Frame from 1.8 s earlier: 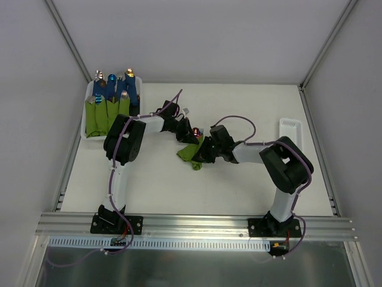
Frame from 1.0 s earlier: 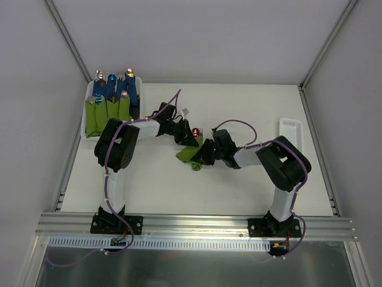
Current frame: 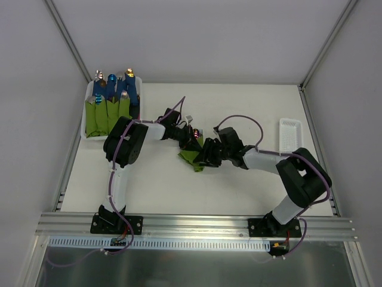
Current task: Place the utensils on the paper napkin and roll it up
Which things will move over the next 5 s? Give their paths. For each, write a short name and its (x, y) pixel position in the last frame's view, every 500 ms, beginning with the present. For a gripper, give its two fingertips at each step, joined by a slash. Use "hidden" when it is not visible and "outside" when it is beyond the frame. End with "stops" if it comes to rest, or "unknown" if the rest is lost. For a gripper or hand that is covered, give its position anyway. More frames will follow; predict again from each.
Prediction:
shiny red-purple spoon: (197, 147) (196, 147) (196, 147) (196, 147) (196, 147) (195, 146) (195, 147) (193, 148) (192, 151) stops
robot's left gripper: (202, 150)/(202, 150) (202, 150)/(202, 150) (201, 150)/(202, 150) (202, 150)/(202, 150) (202, 150)/(202, 150) (202, 149)/(202, 149) (192, 150)/(192, 150) (183, 158)/(183, 158) (183, 149)/(183, 149) (190, 160)/(190, 159) (187, 167)/(187, 167)
robot's right gripper: (194, 161)/(200, 164) (198, 165)/(200, 165) (197, 168)/(197, 168) (198, 165)/(200, 166) (193, 162)/(195, 162) (193, 168)/(193, 168) (192, 168)/(193, 168) (195, 169)/(195, 169) (198, 172)/(199, 172) (199, 173)/(200, 173) (201, 173)/(202, 173)

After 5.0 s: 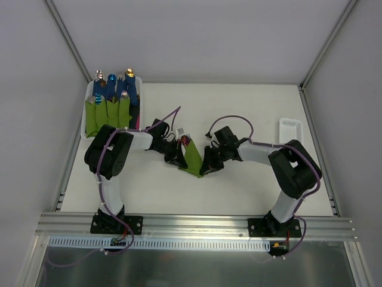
robot's left gripper: (187, 167)/(187, 167) (187, 167)/(187, 167) (187, 167)/(187, 167) (187, 167)/(187, 167) (187, 167)/(187, 167) (187, 167)/(187, 167) (187, 167)/(187, 167) (186, 167)/(186, 167) (183, 164)/(184, 163) (185, 163)/(187, 162) (183, 151)/(188, 152)
robot's right gripper: (201, 173)/(202, 173) (202, 151)/(203, 151) (196, 160)/(199, 159) (192, 163)/(197, 162) (192, 163)/(196, 161) (190, 159)/(194, 157) (190, 159)/(193, 158) (191, 159)/(191, 159) (194, 158)/(194, 158) (195, 157)/(195, 157) (197, 155)/(197, 155)

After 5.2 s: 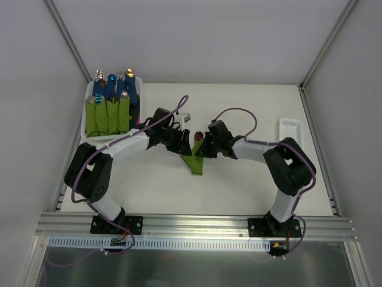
green paper napkin: (195, 157) (196, 157) (197, 158) (198, 158) (198, 157) (198, 156) (197, 149) (195, 135) stops
shiny red-purple spoon: (198, 151) (199, 151) (199, 152) (201, 151) (201, 151) (201, 150) (200, 143) (198, 127) stops
shiny metal fork: (200, 151) (200, 152) (201, 152) (202, 152) (202, 151) (202, 150) (201, 144) (198, 129) stops
robot's left gripper: (186, 153)/(192, 154) (190, 156)/(196, 159) (190, 158)/(196, 161) (193, 158)/(199, 161) (196, 160)/(202, 163) (200, 162)/(200, 162) (193, 151)/(194, 151) (194, 140)/(194, 140) (193, 137)/(193, 137) (192, 140)/(192, 140) (192, 141)/(192, 141)
robot's right gripper: (197, 154)/(197, 154) (196, 152)/(196, 152) (198, 154)/(198, 154) (199, 153)/(199, 153) (200, 152)/(200, 152) (200, 152)/(200, 152) (205, 132)/(208, 137) (203, 130)/(213, 131) (201, 135)/(207, 133) (190, 139)/(195, 134) (188, 138)/(191, 136)

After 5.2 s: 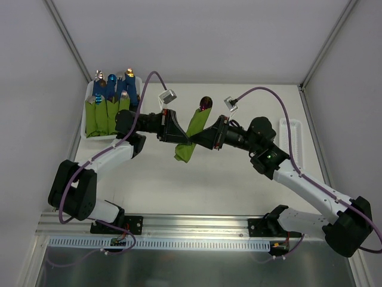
green paper napkin: (193, 135) (192, 136) (193, 136) (191, 134) (187, 134) (185, 133) (177, 126) (150, 109) (135, 109) (133, 113) (133, 114)
shiny red-purple spoon: (196, 125) (195, 126) (195, 126) (193, 124) (189, 123) (187, 123) (178, 117) (151, 101) (135, 103) (134, 107) (134, 109)
shiny metal fork: (195, 128) (195, 129) (195, 129) (193, 127) (189, 126) (187, 126) (177, 120) (149, 103) (134, 104) (133, 108) (133, 110)
robot's left gripper: (192, 141)/(192, 141) (191, 142)/(191, 142) (189, 138)/(188, 143) (185, 139)/(185, 145) (187, 140)/(186, 146) (188, 141)/(188, 142) (187, 141)/(187, 141) (155, 114)/(156, 114) (138, 113)/(139, 112) (137, 117)/(137, 117) (137, 120)/(138, 120)
robot's right gripper: (189, 137)/(191, 136) (191, 137)/(191, 136) (191, 137)/(192, 137) (189, 135)/(190, 135) (185, 133)/(186, 133) (184, 134)/(184, 134) (182, 132)/(185, 131) (197, 125)/(204, 125) (200, 130)/(207, 131) stops

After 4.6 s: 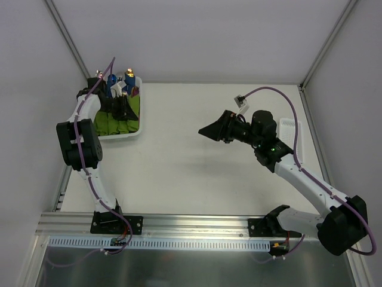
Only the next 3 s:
robot's left gripper: (137, 119)/(138, 118) (136, 121)/(138, 120) (133, 119)/(137, 118) (127, 115)/(133, 113) (114, 98)/(121, 97) (145, 118)/(159, 128) (143, 143)/(157, 151)
robot's right gripper: (199, 131)/(206, 132) (199, 132)/(206, 133) (199, 132)/(206, 133) (199, 132)/(206, 133) (203, 139)/(212, 140) (216, 151)/(233, 149) (233, 165)/(253, 162)

